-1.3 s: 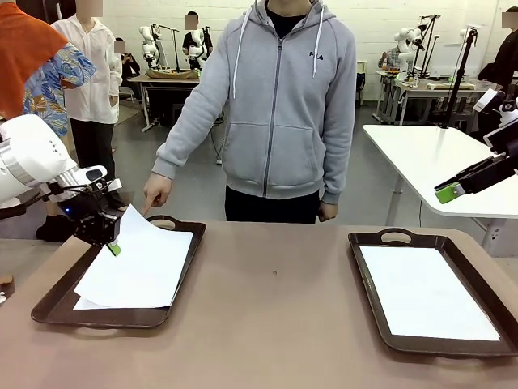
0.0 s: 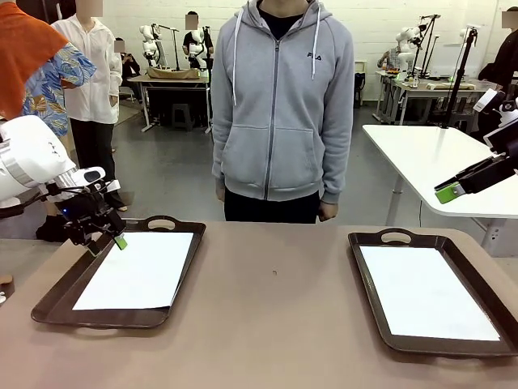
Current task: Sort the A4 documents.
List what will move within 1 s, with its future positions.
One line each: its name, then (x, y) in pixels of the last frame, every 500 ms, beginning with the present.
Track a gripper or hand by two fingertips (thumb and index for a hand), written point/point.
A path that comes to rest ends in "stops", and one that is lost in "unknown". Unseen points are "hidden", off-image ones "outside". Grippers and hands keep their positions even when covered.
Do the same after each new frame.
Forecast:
hand on the left: (224, 202)/(222, 200) (219, 216)/(215, 214) (219, 218)/(215, 216)
robot's left gripper: (122, 249)/(98, 255) (118, 243)/(91, 248) (117, 241)/(90, 246)

